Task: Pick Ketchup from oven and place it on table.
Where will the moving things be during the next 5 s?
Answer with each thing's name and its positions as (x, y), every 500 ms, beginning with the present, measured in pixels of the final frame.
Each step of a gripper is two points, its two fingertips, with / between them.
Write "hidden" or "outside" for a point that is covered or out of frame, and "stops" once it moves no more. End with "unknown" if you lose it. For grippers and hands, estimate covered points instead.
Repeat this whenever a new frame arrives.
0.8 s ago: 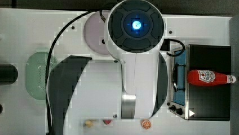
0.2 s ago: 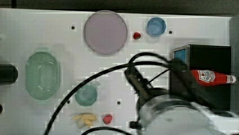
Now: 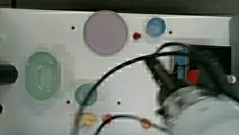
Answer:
red ketchup bottle: (210, 78) (210, 78) (210, 78) hidden hidden (213, 75) (216, 57) hidden hidden hidden hidden
gripper: (171, 95)/(152, 66) (215, 95)/(210, 71) (219, 94)/(218, 72) (206, 92)/(206, 74) (203, 93)/(203, 76) (207, 88)/(208, 74) (217, 81)/(213, 64) (172, 56)/(162, 37) (111, 70)/(99, 59) (121, 80)/(112, 71) (133, 80)/(126, 71)

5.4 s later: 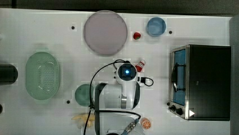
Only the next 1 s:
red ketchup bottle: (134, 75) (131, 71) hidden
gripper: (130, 89)/(120, 78) (129, 84)/(118, 72) (133, 69)/(118, 51)

